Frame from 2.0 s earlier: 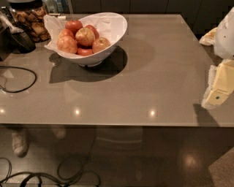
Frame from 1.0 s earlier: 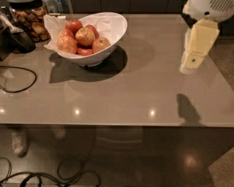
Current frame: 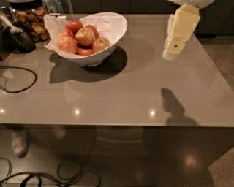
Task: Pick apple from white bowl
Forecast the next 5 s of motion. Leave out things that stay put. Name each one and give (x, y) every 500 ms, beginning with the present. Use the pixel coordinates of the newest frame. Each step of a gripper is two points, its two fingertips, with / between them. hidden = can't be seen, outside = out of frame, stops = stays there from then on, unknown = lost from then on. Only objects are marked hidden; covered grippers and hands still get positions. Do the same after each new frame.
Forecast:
robot gripper: (168, 58)/(168, 46) (149, 45)/(150, 34) (138, 34)/(139, 23) (129, 33)/(130, 23) (113, 32)/(114, 22) (110, 32)/(112, 22) (105, 35)/(107, 25) (102, 40)/(105, 30) (101, 43)/(103, 33) (100, 44)/(102, 34) (99, 45)/(102, 35)

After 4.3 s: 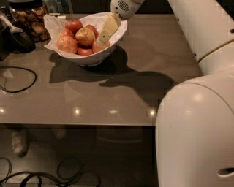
robot gripper: (100, 43)/(102, 34) (99, 44)/(102, 34) (99, 45)/(101, 35) (98, 46)/(101, 35) (98, 46)/(101, 35) (98, 47)/(101, 37) (98, 49)/(100, 39) (97, 51)/(100, 41) (97, 52)/(100, 42) (96, 53)/(100, 43) (97, 53)/(100, 45)

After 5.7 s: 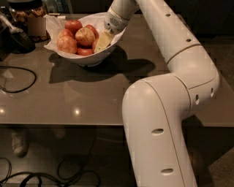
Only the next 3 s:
red-yellow apple: (101, 46) (101, 45) (100, 44) (99, 41) (96, 33) (92, 23) (88, 14)
robot gripper: (98, 53)/(100, 45) (97, 52)/(100, 44) (97, 51)/(99, 43) (95, 46)/(98, 38) (93, 38)/(95, 31) (89, 30)/(92, 22) (85, 22)/(88, 14)

